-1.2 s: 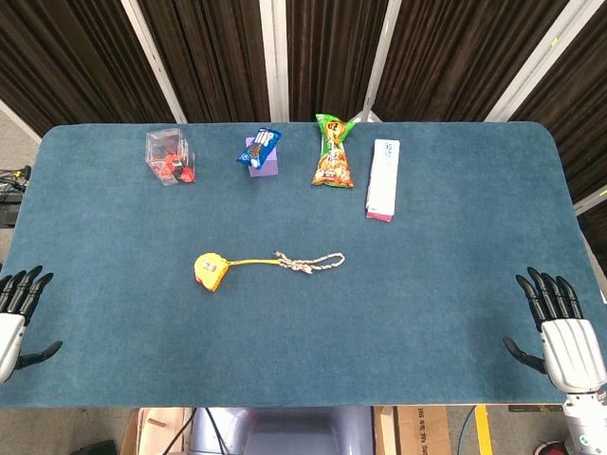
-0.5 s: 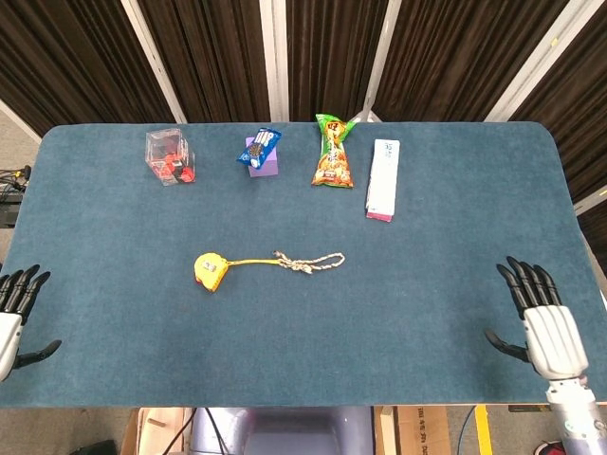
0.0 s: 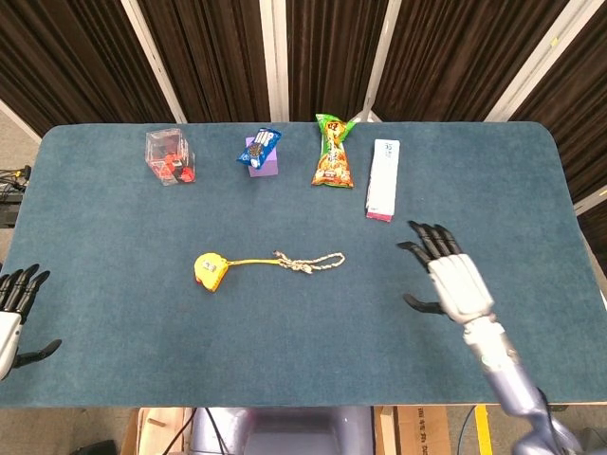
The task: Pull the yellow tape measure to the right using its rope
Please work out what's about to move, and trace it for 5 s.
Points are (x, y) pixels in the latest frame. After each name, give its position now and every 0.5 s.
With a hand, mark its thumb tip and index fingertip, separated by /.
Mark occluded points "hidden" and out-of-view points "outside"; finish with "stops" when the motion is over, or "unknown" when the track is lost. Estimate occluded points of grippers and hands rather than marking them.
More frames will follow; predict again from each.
yellow tape measure: (211, 271) (211, 271) (211, 271) (211, 271) (211, 271) (211, 271) (211, 271) (213, 271) (230, 271) (275, 271) (334, 269)
braided rope loop: (309, 263) (309, 263) (309, 263) (309, 263) (309, 263) (309, 263) (308, 264) (311, 263) (329, 257) (372, 250) (432, 242)
right robot hand: (404, 296)/(397, 246) (350, 285)/(344, 255) (335, 277)/(334, 258) (332, 274)/(333, 260) (332, 271)/(333, 261) (331, 269)/(332, 261) (331, 268)/(332, 262) (335, 266)/(336, 260) (356, 259)/(358, 253) (400, 251)/(403, 244) (459, 240)/(463, 234)

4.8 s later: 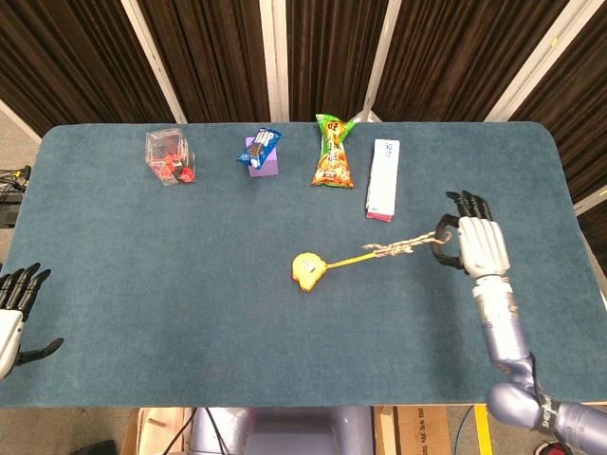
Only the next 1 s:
yellow tape measure: (309, 270) (371, 268) (415, 266)
braided rope loop: (406, 245) (470, 237) (515, 235)
right robot hand: (433, 244)/(437, 237) (498, 236)/(503, 230) (542, 231)/(549, 226)

